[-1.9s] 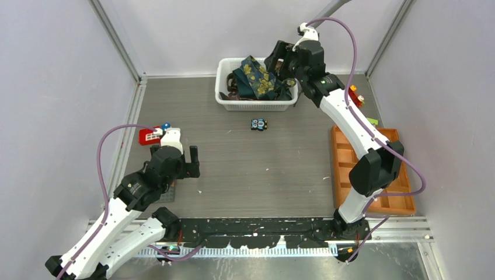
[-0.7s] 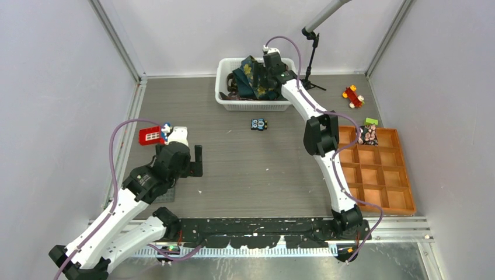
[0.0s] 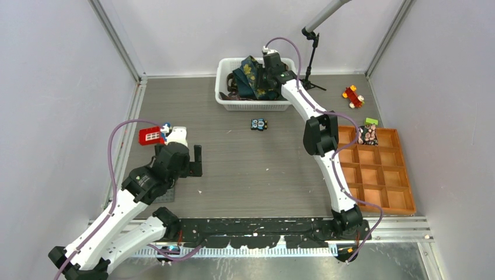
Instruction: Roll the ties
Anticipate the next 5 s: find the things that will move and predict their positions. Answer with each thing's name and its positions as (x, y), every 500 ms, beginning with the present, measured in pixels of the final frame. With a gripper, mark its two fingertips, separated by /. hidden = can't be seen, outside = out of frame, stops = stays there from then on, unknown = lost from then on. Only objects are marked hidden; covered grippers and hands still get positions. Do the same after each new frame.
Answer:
blue tie with yellow flowers: (259, 79) (257, 79) (252, 78) (237, 73) (232, 85) (237, 101) (242, 117) (242, 140) (243, 163) (241, 170) (242, 169)
robot's left gripper: (174, 161)/(200, 162) (174, 161)/(199, 162) (173, 161)/(198, 161) (172, 161)/(197, 161) (179, 158)/(204, 159) (215, 143)/(234, 150) (220, 138)/(238, 149) (215, 140)/(233, 151) (192, 152)/(212, 157) (189, 161)/(210, 163) (204, 164)/(224, 164)
robot's right gripper: (255, 85)/(263, 85) (255, 88)/(255, 88) (245, 73)/(245, 73) (223, 44)/(223, 44) (224, 47)/(224, 47) (230, 58)/(231, 58) (247, 72)/(248, 72) (270, 89)/(270, 89) (222, 137)/(222, 137) (205, 131)/(217, 138) (233, 134)/(250, 138)

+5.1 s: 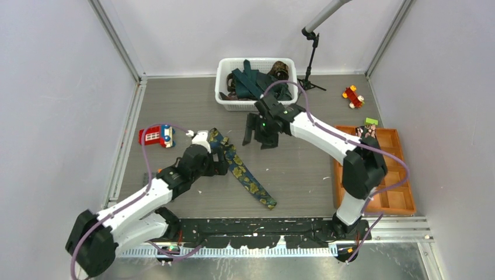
blue tie with yellow flowers: (242, 169) (242, 169) (231, 160) (228, 160) (229, 161) (228, 161) (225, 161) (221, 161) (216, 164) (212, 166) (211, 167)
robot's left gripper: (208, 163)/(228, 163) (213, 151)/(230, 150) (207, 121)/(219, 118) (195, 115)/(211, 110) (207, 141)/(227, 137) (235, 194)/(256, 194) (248, 205)/(261, 206) (232, 215)/(235, 216) (209, 222)/(211, 222) (206, 220)/(207, 220) (205, 219)/(206, 219)
robot's right gripper: (244, 144)/(261, 148) (257, 178)/(270, 178) (246, 199)/(255, 198) (202, 198)/(211, 196) (242, 147)/(256, 147) (262, 135)/(277, 136) (265, 134)/(280, 136) (246, 129)/(260, 131) (211, 116)/(227, 118) (199, 114)/(215, 116) (205, 127)/(206, 127)

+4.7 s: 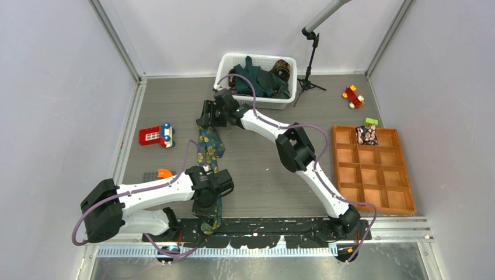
blue tie with yellow flowers: (210, 167) (211, 168) (242, 164) (268, 159) (269, 159) (268, 160) (265, 159) (264, 157) (272, 151) (276, 149) (279, 148)
robot's left gripper: (205, 219)/(207, 220) (206, 217)/(206, 217) (213, 204)/(214, 204) (217, 180)/(218, 180) (208, 172)/(214, 174) (214, 178)/(229, 183) (230, 184)/(239, 186) (227, 184)/(235, 185) (228, 182)/(231, 182) stops
robot's right gripper: (200, 123)/(211, 124) (210, 130)/(210, 130) (258, 127)/(258, 127) (307, 127)/(310, 134) (315, 118)/(323, 131) (295, 148)/(309, 156) (289, 160)/(301, 165) (289, 157)/(290, 157) (304, 130)/(305, 130) (321, 115)/(329, 120) (298, 117)/(312, 120)

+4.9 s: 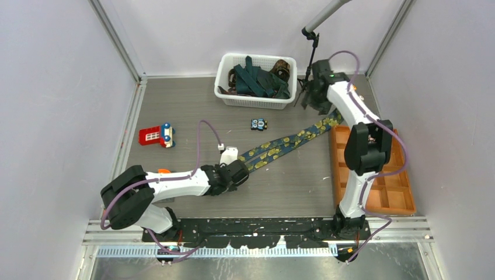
blue tie with yellow flowers: (279, 148) (279, 148) (279, 148) (279, 148) (278, 148) (276, 148) (275, 148) (273, 146) (270, 146) (267, 147) (266, 147)
robot's left gripper: (227, 182)/(230, 182) (225, 181)/(228, 181) (224, 181)/(228, 181) (224, 181)/(227, 181) (224, 181)/(227, 181) (217, 184)/(224, 185) (217, 180)/(222, 180) (209, 175)/(217, 174) (203, 175)/(212, 174) (197, 177)/(206, 176) (195, 179)/(205, 178)
robot's right gripper: (306, 109)/(319, 114) (289, 137)/(302, 138) (296, 140)/(299, 140) (309, 133)/(309, 133) (321, 110)/(332, 114) (310, 132)/(316, 135) (293, 142)/(296, 144) (288, 141)/(294, 144) (260, 129)/(272, 129) (257, 145)/(265, 143) (262, 143)/(262, 143)

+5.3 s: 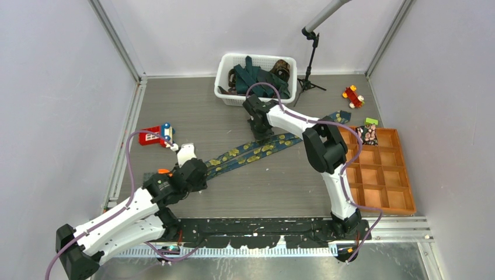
blue tie with yellow flowers: (266, 147) (266, 147) (266, 147) (267, 148) (269, 149) (273, 151) (276, 153) stops
robot's left gripper: (195, 180)/(205, 178) (195, 180)/(205, 178) (195, 180)/(204, 179) (195, 180)/(204, 179) (194, 180)/(203, 179) (194, 180)/(204, 179) (192, 180)/(206, 177) (195, 186)/(208, 177) (201, 190)/(210, 179) (205, 188)/(212, 178) (209, 185)/(210, 183)
robot's right gripper: (261, 143)/(262, 143) (248, 143)/(259, 139) (247, 147)/(254, 144) (249, 145)/(250, 145) (261, 149)/(262, 149) (263, 146)/(264, 145) (269, 154)/(270, 154) (273, 160)/(274, 160) (270, 161)/(279, 157) (270, 158)/(280, 154) (271, 163)/(280, 160)

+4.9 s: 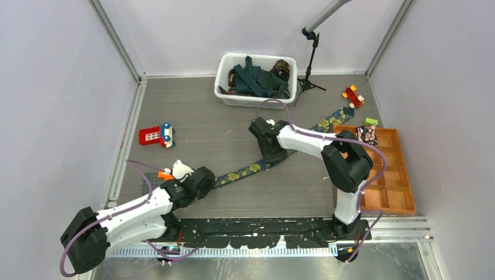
blue tie with yellow flowers: (280, 155) (277, 153) (274, 152) (274, 152) (274, 152) (274, 152) (274, 152) (274, 152) (273, 152) stops
robot's left gripper: (209, 185)/(211, 183) (201, 176)/(202, 175) (184, 185)/(196, 175) (185, 186)/(193, 173) (194, 186)/(199, 175) (191, 186)/(196, 176) (193, 183)/(196, 177) (194, 181)/(196, 178) (193, 176)/(193, 175) (188, 176)/(189, 176) (187, 179)/(187, 178)
robot's right gripper: (271, 162)/(280, 159) (257, 167)/(265, 166) (246, 165)/(253, 164) (247, 166)/(253, 166) (249, 169)/(255, 168) (249, 170)/(255, 169) (248, 170)/(254, 169) (247, 172)/(253, 172) (232, 168)/(237, 167) (204, 173)/(205, 173) (199, 178)/(199, 178)

